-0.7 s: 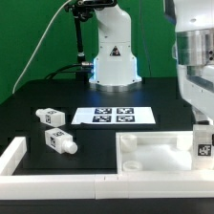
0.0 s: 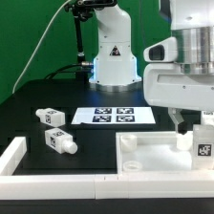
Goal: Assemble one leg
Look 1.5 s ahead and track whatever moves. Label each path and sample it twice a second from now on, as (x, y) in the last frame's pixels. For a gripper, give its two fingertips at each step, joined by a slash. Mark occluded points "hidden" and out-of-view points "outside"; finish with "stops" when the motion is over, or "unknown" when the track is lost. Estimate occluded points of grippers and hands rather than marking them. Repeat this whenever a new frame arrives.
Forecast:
gripper: (187, 134)/outside (190, 137)/outside (199, 137)/(212, 142) (209, 136)/(210, 143)

